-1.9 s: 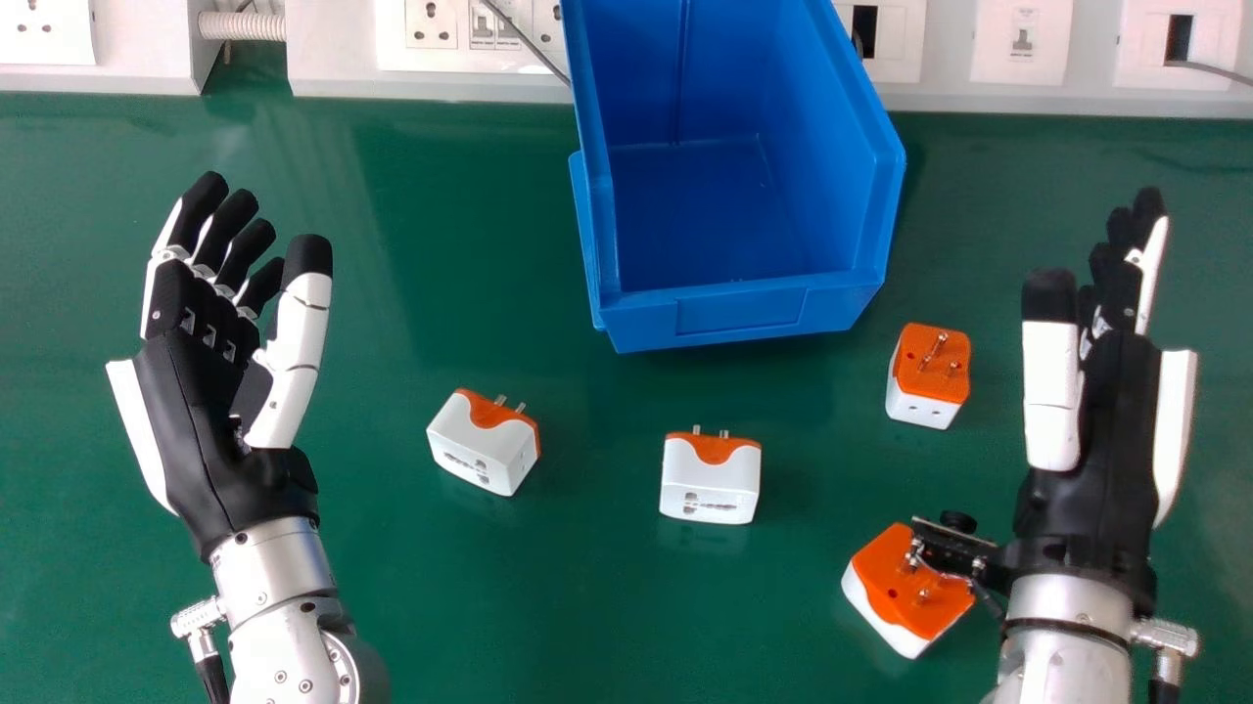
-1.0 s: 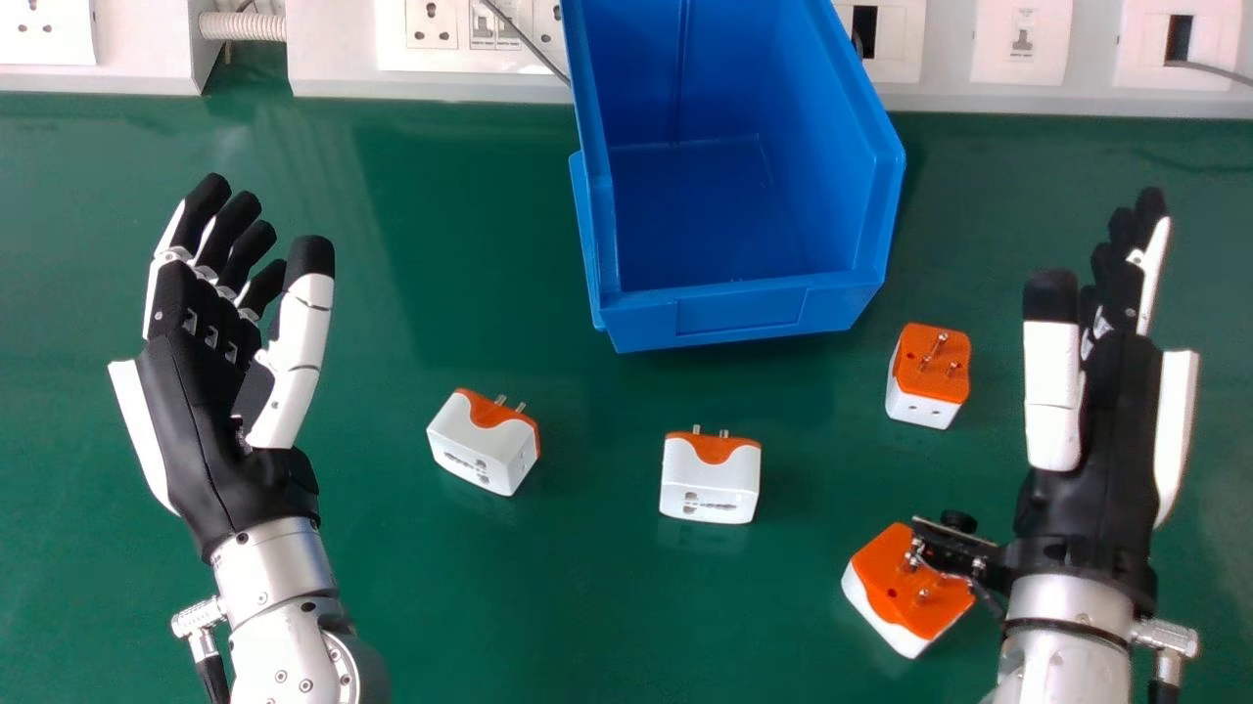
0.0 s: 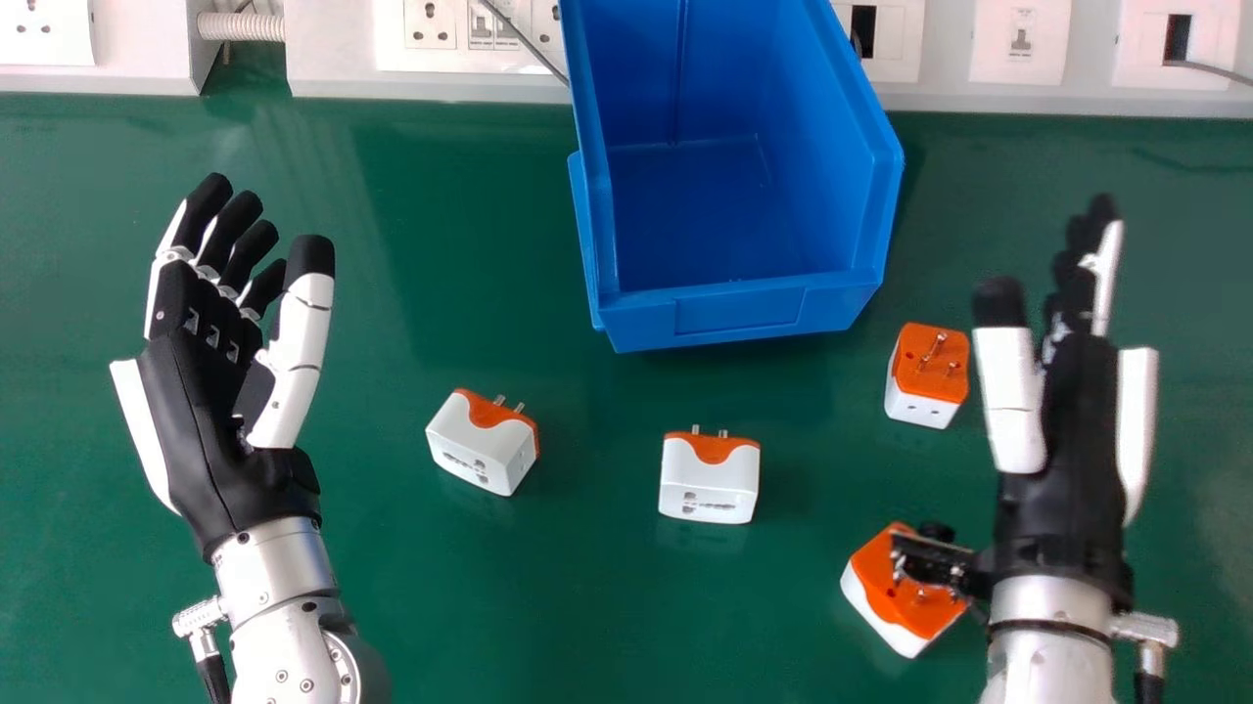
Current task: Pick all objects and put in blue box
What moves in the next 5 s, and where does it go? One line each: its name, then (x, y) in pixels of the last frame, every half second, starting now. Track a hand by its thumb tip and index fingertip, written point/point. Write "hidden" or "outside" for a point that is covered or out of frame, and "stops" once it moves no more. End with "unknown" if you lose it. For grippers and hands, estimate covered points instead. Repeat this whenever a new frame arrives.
white and orange plug adapter: (908, 589) (908, 589) (908, 589) (905, 584) (902, 580) (899, 575) (887, 575) (881, 570) (891, 557) (909, 548) (917, 552)
white and orange plug adapter: (928, 375) (928, 375) (928, 375) (925, 375) (921, 374) (918, 374) (905, 375) stops
right robot hand: (999, 286)/(1104, 201) (771, 528)/(879, 413) (769, 571)/(887, 391) (779, 592)/(884, 409) (788, 613)/(882, 428) (797, 634)/(879, 446) (793, 643)/(867, 444) (805, 637)/(862, 438) (829, 606)/(869, 426) (841, 568)/(868, 435) (839, 543)/(859, 438)

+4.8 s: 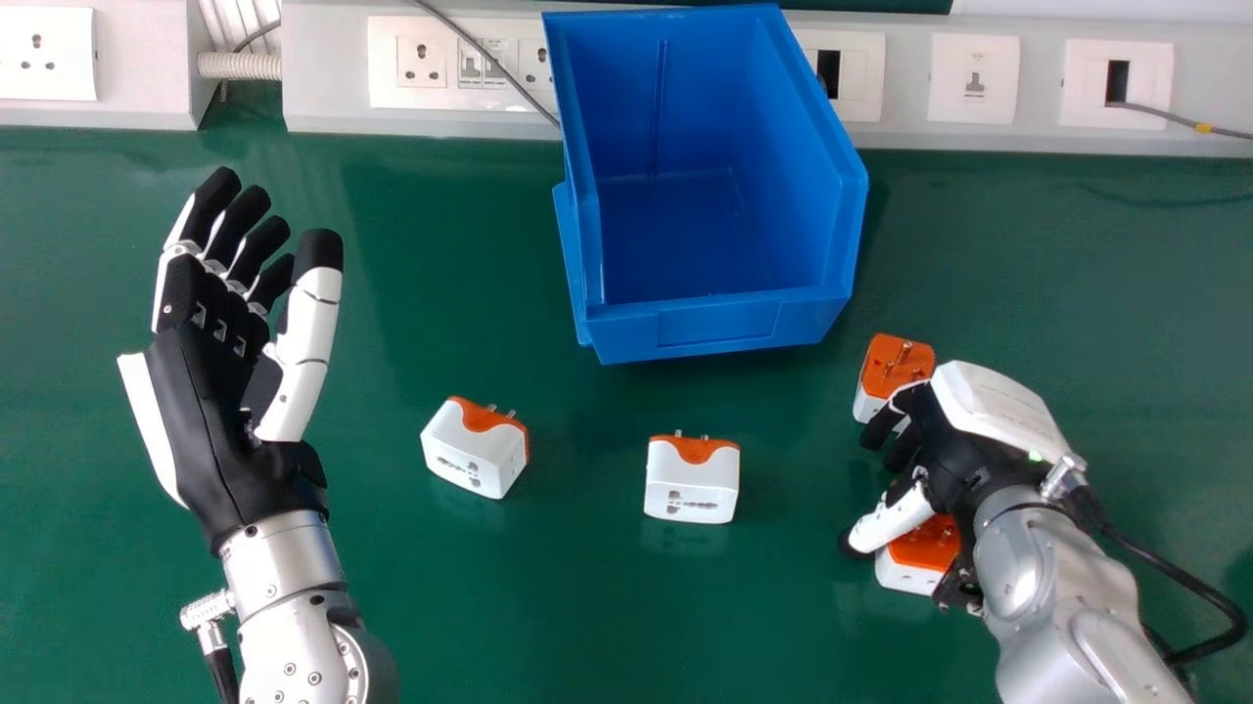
white and orange plug adapter: (920, 542) (912, 568) (905, 595) (897, 622) stops
white and orange plug adapter: (895, 383) (903, 378) (912, 373) (920, 368) hidden (920, 368) (920, 368) (920, 368) (920, 368) (913, 368) (906, 372)
right robot hand: (848, 546)/(867, 440) (826, 539)/(848, 435) (805, 533)/(828, 430) (783, 526)/(809, 424) (794, 488)/(827, 387) (825, 516)/(856, 417) (853, 603)/(891, 476) (856, 702)/(916, 512) (852, 698)/(944, 458) (818, 702)/(897, 519) (823, 702)/(897, 499)

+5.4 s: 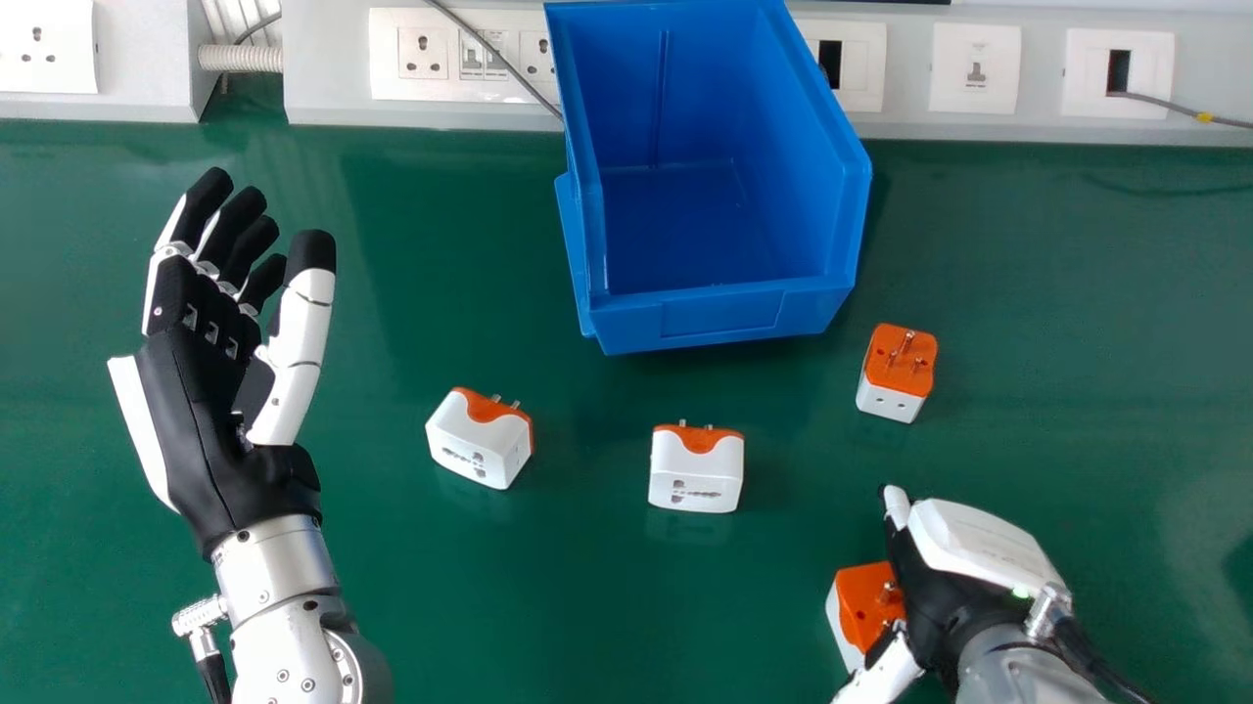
white and orange plug adapter: (881, 624) (878, 623) (876, 621) (873, 620) (854, 516) (848, 508) (779, 411) (706, 200) (741, 168) (777, 180) (746, 168)
left robot hand: (313, 237)/(219, 174) (313, 236)/(219, 173) (312, 235)/(218, 173) (311, 235)/(217, 172) (315, 231)/(219, 168) (321, 229)/(225, 166) (329, 233)/(233, 170) (324, 215)/(225, 149) (318, 213)/(218, 145) (322, 213)/(222, 144) (329, 208)/(229, 138)
right robot hand: (824, 702)/(889, 499) (827, 692)/(878, 518) (829, 679)/(867, 538) (832, 667)/(856, 557) (799, 579)/(822, 452) (789, 569)/(816, 444) (740, 469)/(771, 344) (678, 248)/(683, 136) (730, 213)/(703, 110) (776, 221)/(735, 105) (784, 232)/(722, 54)

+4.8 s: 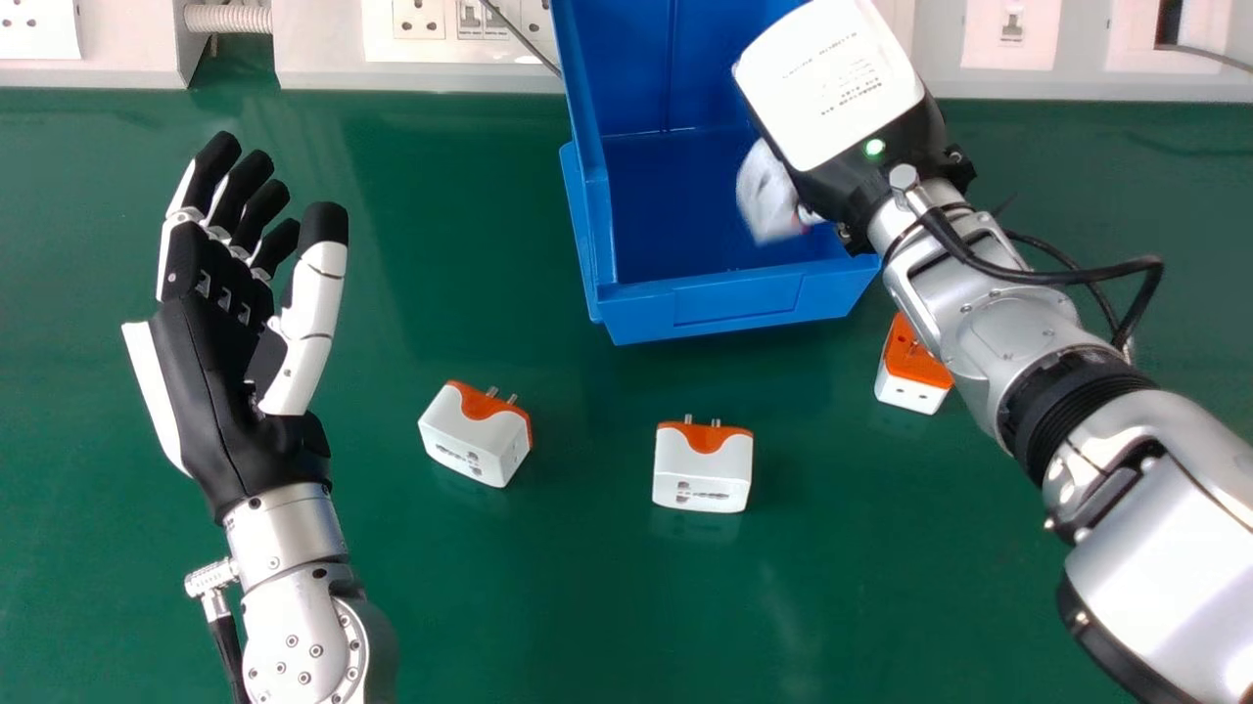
white and orange plug adapter: (779, 192) (695, 133) stops
right robot hand: (793, 223)/(742, 86) (771, 246)/(691, 6) (762, 220)/(722, 3) (752, 193)/(753, 1) (766, 164)/(838, 0) (840, 244)/(953, 55) (881, 319)/(985, 143) (858, 385)/(932, 209) (844, 458)/(873, 282) (910, 505)/(865, 309) (909, 497)/(865, 288)

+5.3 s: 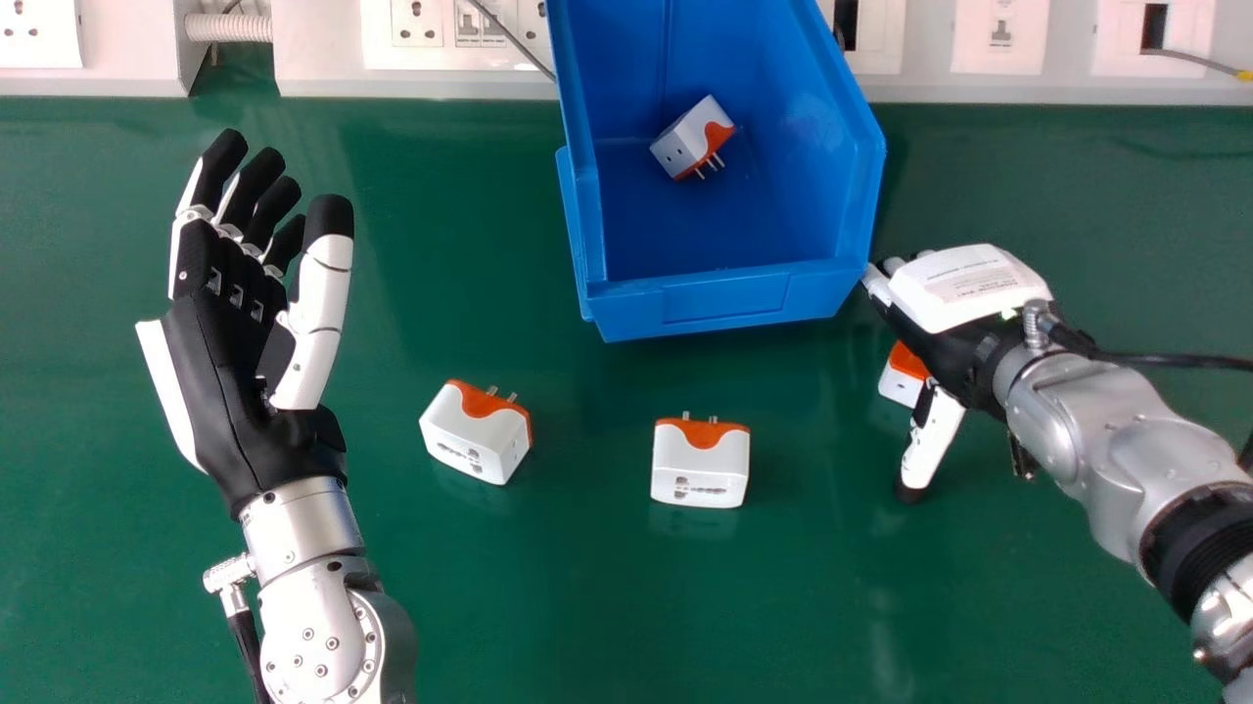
white and orange plug adapter: (920, 364) (916, 364) (922, 382) (923, 393) (928, 399) (936, 400) (940, 401) (950, 399) (963, 395) stops
right robot hand: (908, 493)/(865, 276) (903, 489)/(858, 280) (910, 474)/(858, 327) (906, 466)/(862, 340) (905, 462)/(866, 347) (903, 458)/(870, 354) (903, 455)/(871, 355) (903, 380)/(881, 281) (905, 258)/(899, 158) (906, 279)/(905, 189) (957, 356)/(944, 271)

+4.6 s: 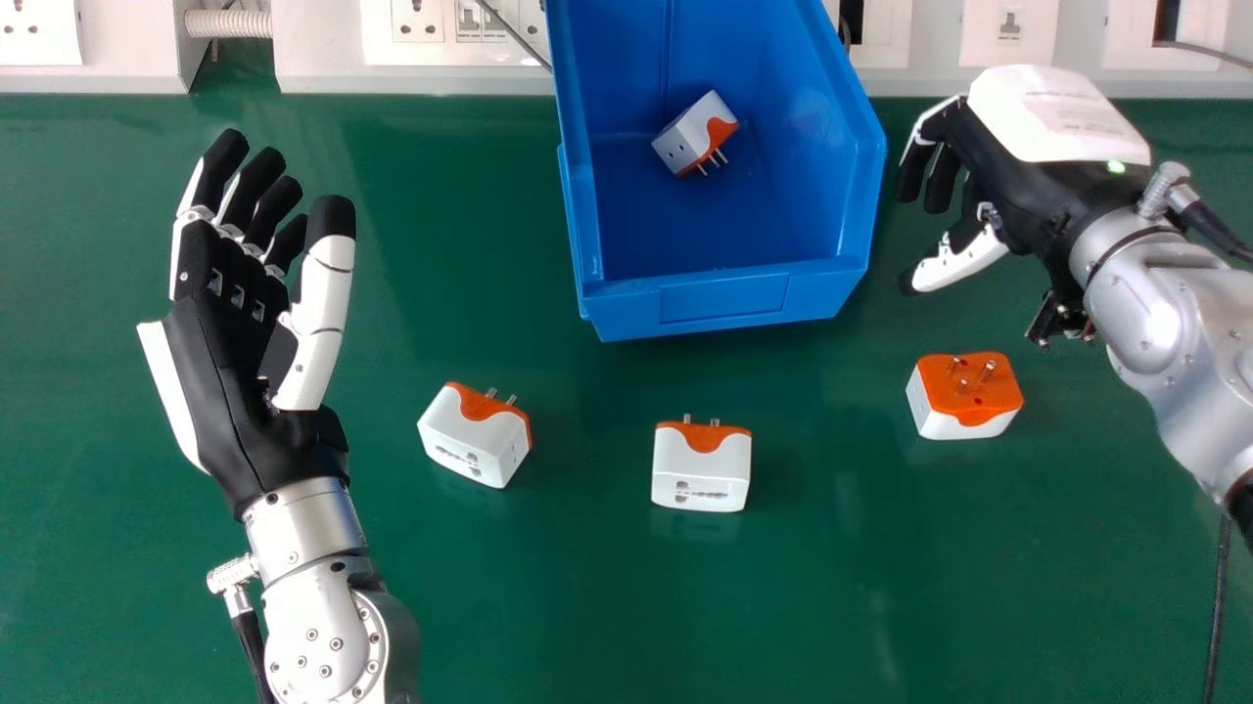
right robot hand: (906, 284)/(906, 196) (969, 374)/(953, 289) (1000, 434)/(955, 301) (983, 442)/(944, 250) (985, 479)/(921, 281) (986, 517)/(899, 313) (980, 518)/(892, 312) (974, 508)/(893, 314) (978, 490)/(910, 352) (975, 477)/(917, 354) (975, 475)/(919, 356)

